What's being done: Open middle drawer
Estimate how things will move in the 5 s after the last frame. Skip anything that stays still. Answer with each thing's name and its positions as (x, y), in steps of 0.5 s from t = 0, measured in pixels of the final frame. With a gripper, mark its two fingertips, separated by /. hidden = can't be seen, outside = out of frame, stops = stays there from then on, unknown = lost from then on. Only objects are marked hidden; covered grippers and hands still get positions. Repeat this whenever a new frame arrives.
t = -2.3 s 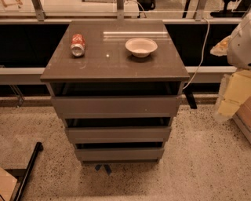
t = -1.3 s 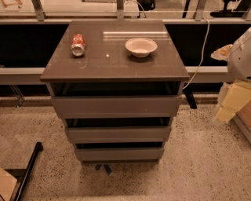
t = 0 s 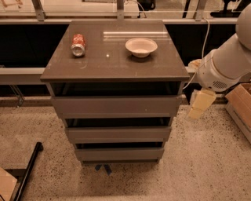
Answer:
robot gripper: (190, 119)/(189, 65) (170, 129)/(174, 81) (150, 139)/(158, 98) (147, 144)/(155, 103) (142, 147)/(149, 110) (140, 151)/(149, 116) (139, 153)/(149, 122) (138, 151)/(149, 123) (138, 148)/(149, 123) (138, 146)/(149, 122) (139, 140)/(148, 124)

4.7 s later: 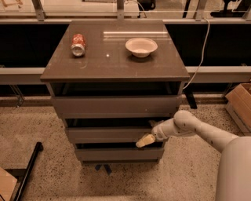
gray drawer: (118, 132) (117, 133) (117, 136) (117, 137) (118, 137) (118, 137) (118, 135) (118, 137) (117, 138) (117, 139) (117, 141)
robot gripper: (138, 145)/(149, 122) (141, 138)/(146, 126) (141, 139)/(144, 131) (140, 142)/(142, 134) (139, 143)/(142, 134) (139, 147)/(144, 133) (140, 153)/(150, 128) (139, 155)/(150, 131) (141, 149)/(148, 135) (142, 147)/(147, 137) (142, 149)/(146, 139)

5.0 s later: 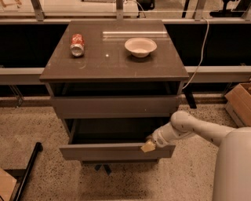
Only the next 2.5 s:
gray drawer: (117, 141) (117, 140) (117, 141) (118, 143) (118, 145) (118, 146)
robot gripper: (142, 149)/(146, 139) (142, 149)/(146, 138) (141, 157)/(147, 140) (141, 167)/(149, 142) (145, 175)/(150, 145) (147, 180)/(152, 147)

